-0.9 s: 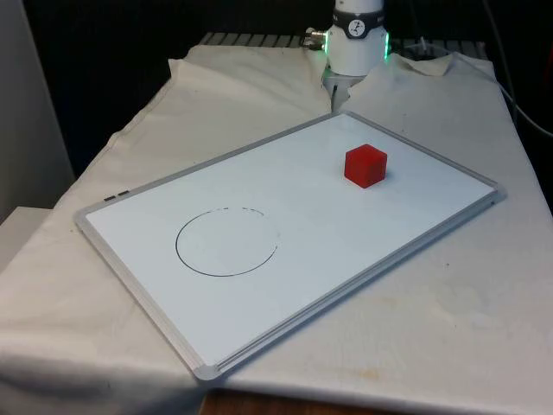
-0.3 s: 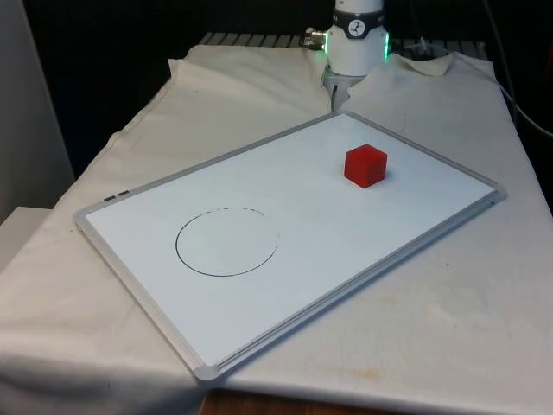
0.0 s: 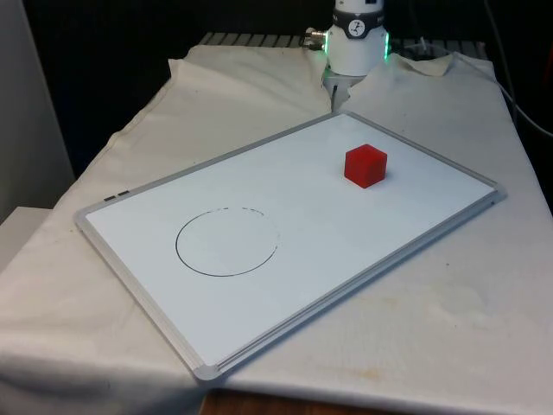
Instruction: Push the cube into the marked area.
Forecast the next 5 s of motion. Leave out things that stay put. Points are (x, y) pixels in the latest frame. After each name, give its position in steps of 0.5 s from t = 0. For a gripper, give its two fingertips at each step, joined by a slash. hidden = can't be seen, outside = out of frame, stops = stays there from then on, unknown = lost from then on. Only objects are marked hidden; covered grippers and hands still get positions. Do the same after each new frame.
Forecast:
red cube: (365, 166) (365, 166) (365, 166) (365, 166) (365, 166) (365, 166) (365, 166) (364, 167) (361, 168) (359, 169) (357, 173)
black robot gripper: outside outside (397, 51)/(403, 51) (407, 80)/(412, 80) (417, 109)/(422, 109) (411, 135)/(417, 135) (393, 149)/(398, 150) (382, 156)/(386, 156) (376, 160)/(380, 161) (371, 163)/(376, 164) (370, 169)/(375, 169)

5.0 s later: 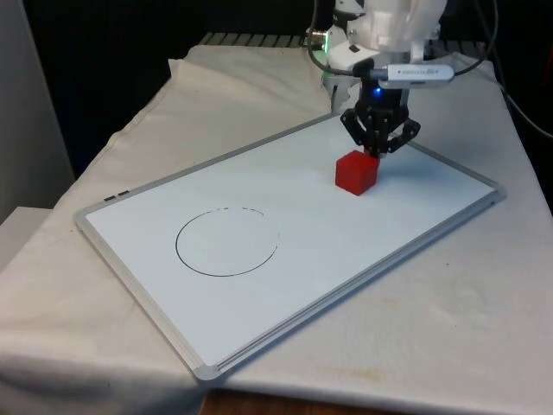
red cube: (357, 173) (347, 178) (340, 184) (335, 191) (321, 198) (304, 201) (284, 208) (266, 211) (254, 215) (242, 219) (232, 222)
black robot gripper: (370, 169)/(375, 169) (359, 176)/(365, 177) (353, 181)/(359, 182) (354, 192)/(360, 193) (341, 204)/(346, 205) (322, 204)/(327, 205) (304, 209)/(309, 210) (287, 209)/(292, 211) (278, 203)/(283, 205) (270, 197)/(275, 199) (263, 193)/(268, 195)

